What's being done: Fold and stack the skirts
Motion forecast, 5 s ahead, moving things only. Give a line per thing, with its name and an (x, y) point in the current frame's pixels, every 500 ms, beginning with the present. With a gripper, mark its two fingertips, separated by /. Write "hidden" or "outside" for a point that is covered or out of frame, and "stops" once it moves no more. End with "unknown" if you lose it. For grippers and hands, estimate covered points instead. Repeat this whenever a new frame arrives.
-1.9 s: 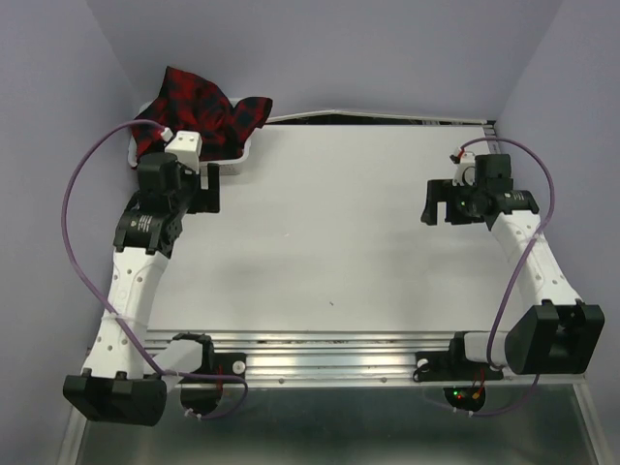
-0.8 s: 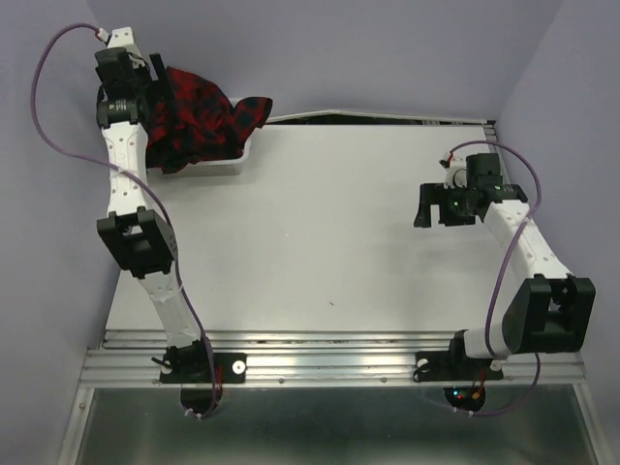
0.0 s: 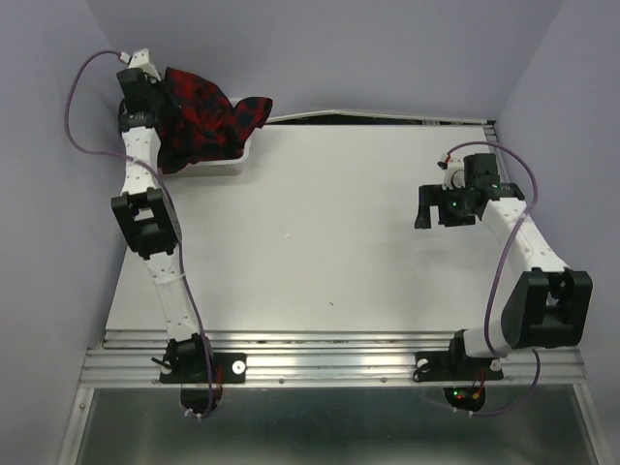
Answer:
red plaid skirt: (199, 122) (199, 122) (199, 122) (199, 122) (193, 114) (225, 135) (296, 229) (320, 255) (322, 249) (325, 244) (329, 238)
robot's left gripper: (175, 100)/(175, 100) (170, 91)/(178, 89) (161, 97)/(184, 89) (178, 112)/(190, 107) (176, 73)/(176, 73) outside (312, 137)/(312, 137) (306, 138)/(327, 152) (281, 174)/(304, 200) (250, 172)/(276, 182) (267, 183)/(289, 185)
robot's right gripper: (415, 225)/(444, 222) (416, 224)/(445, 222) (416, 225)/(445, 222) (416, 225)/(444, 223) (417, 219)/(445, 216) (420, 203)/(450, 197) (422, 203)/(451, 192) (416, 213)/(443, 203) (390, 185)/(412, 180) (320, 217)/(328, 205) (338, 213)/(338, 213)

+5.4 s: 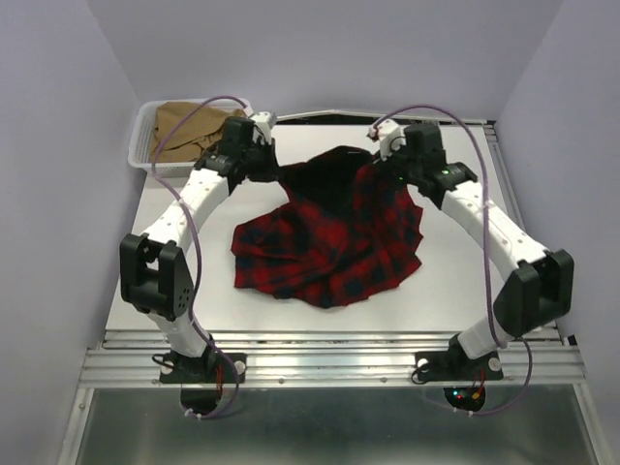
red plaid skirt: (332, 232) (333, 226) (332, 227) (326, 225) (314, 221) (307, 219) (306, 219) (308, 195) (309, 124) (311, 166) (312, 208)
robot's left gripper: (280, 173)/(280, 173) (270, 145)/(270, 145) (290, 167)/(290, 167) (276, 148)/(276, 148) (268, 151)/(268, 151) (248, 149)/(248, 149) (247, 151)/(247, 151) (240, 147)/(240, 147) (206, 54)/(206, 54) (208, 122)/(208, 122) (216, 138)/(216, 138)
robot's right gripper: (384, 173)/(384, 173) (394, 199)/(394, 199) (381, 210)/(403, 188) (370, 210)/(390, 191) (337, 197)/(351, 184) (351, 227)/(363, 222) (341, 219)/(354, 219) (358, 205)/(358, 205) (414, 68)/(414, 68) (419, 104)/(419, 104) (424, 122)/(424, 122)

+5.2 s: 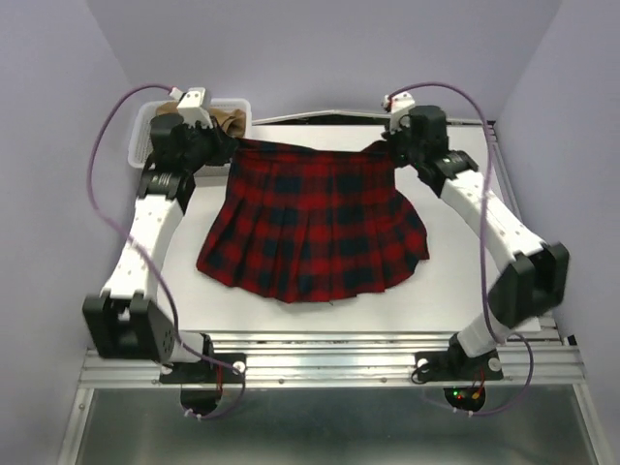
red plaid skirt: (313, 225) (326, 217) (331, 214) (333, 215) (334, 215) (338, 215) (341, 222) (345, 221) (347, 221) (346, 228) (344, 245)
robot's left gripper: (234, 140)/(234, 140) (176, 99)/(210, 97) (251, 155)/(266, 163) (268, 195)/(275, 199) (276, 93)/(299, 105) (277, 163)/(285, 166) (255, 222)/(255, 222) (267, 117)/(281, 127) (271, 164)/(284, 171) (269, 194)/(269, 194) (258, 197)/(266, 202)
robot's right gripper: (399, 145)/(400, 145) (409, 149)/(440, 137) (406, 173)/(419, 167) (416, 240)/(420, 238) (393, 175)/(418, 171) (398, 191)/(413, 191) (410, 207)/(415, 205) (410, 189)/(415, 188) (412, 189)/(412, 189) (412, 192)/(412, 192) (409, 212)/(429, 207)

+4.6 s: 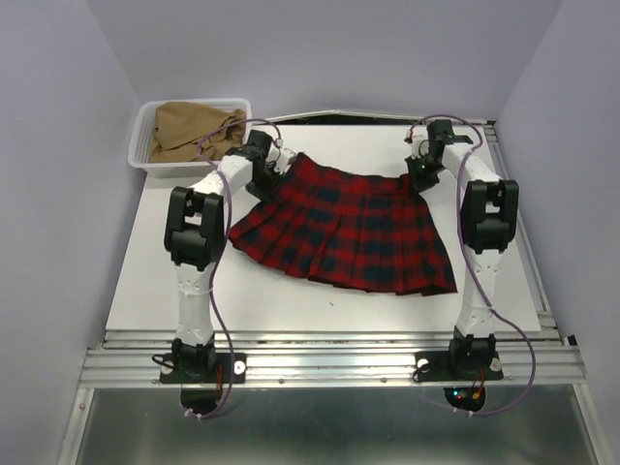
red plaid skirt: (346, 230) (344, 245) (344, 243) (345, 234) (347, 226) (347, 226) (345, 229) (341, 235) (337, 241) (341, 240) (346, 240)
robot's left gripper: (266, 201)/(266, 201) (253, 189)/(265, 197) (250, 163)/(263, 170) (254, 212)/(255, 213) (274, 207)/(279, 214) (246, 174)/(258, 179) (255, 216)/(262, 217) (281, 174)/(283, 174) (247, 169)/(261, 176) (235, 219)/(249, 226) (258, 212)/(258, 212)
robot's right gripper: (413, 195)/(413, 195) (410, 204)/(432, 199) (419, 209)/(430, 207) (405, 183)/(406, 183) (384, 159)/(404, 150) (403, 174)/(422, 166) (418, 204)/(421, 203) (413, 237)/(419, 235) (407, 166)/(424, 159) (337, 185)/(351, 172) (377, 201)/(388, 191)

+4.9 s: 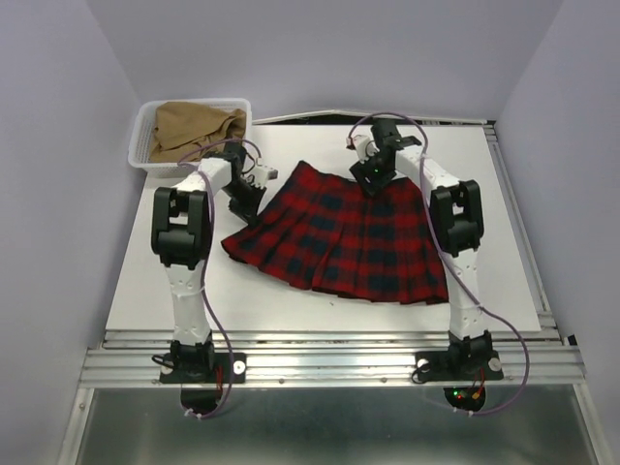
red plaid skirt: (346, 239) (345, 241) (344, 243) (341, 244) (334, 243) (320, 241) (319, 244) (321, 255) stops
robot's left gripper: (255, 225)/(255, 225) (270, 160)/(279, 165) (254, 137)/(274, 147) (260, 196)/(273, 201) (285, 180)/(297, 186) (297, 176)/(312, 184) (271, 166)/(285, 172) (284, 202)/(295, 208) (291, 193)/(302, 201) (295, 163)/(308, 172) (264, 134)/(279, 139)
robot's right gripper: (368, 195)/(380, 185) (389, 218)/(407, 205) (423, 224)/(429, 214) (405, 261)/(408, 252) (371, 273)/(375, 263) (361, 217)/(368, 207) (383, 249)/(388, 241) (381, 275)/(386, 269) (386, 186)/(401, 177) (373, 188)/(387, 185) (374, 191)/(374, 191)

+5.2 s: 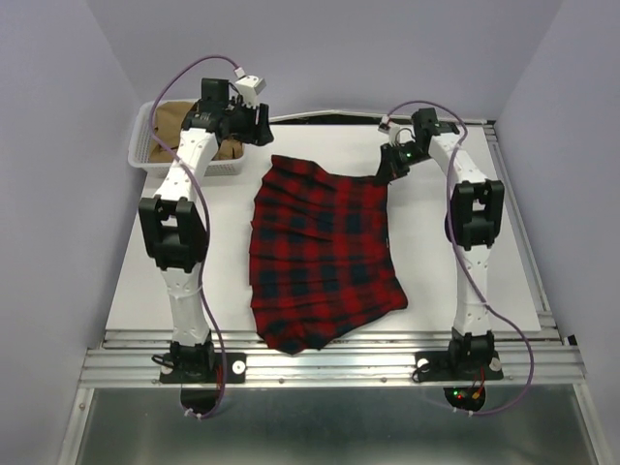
red plaid skirt: (320, 256) (319, 264) (329, 268) (329, 268) (329, 268) (329, 267) (329, 267) (329, 266) (326, 242) (329, 234) (335, 243)
robot's left gripper: (259, 134)/(274, 139) (238, 134)/(255, 149) (248, 211)/(254, 232) (260, 199)/(262, 217) (263, 203)/(263, 225) (266, 205)/(266, 223) (261, 210)/(261, 231) (265, 207)/(266, 209) (263, 135)/(263, 135) (262, 120)/(262, 120) (278, 197)/(278, 197)
robot's right gripper: (372, 184)/(373, 184) (350, 232)/(350, 231) (367, 249)/(367, 248) (368, 247)/(368, 246) (366, 240)/(366, 239) (368, 233)/(368, 232) (368, 224)/(369, 222) (369, 221)/(370, 220) (388, 174)/(389, 173) (391, 161)/(392, 160) (400, 182)/(401, 181)

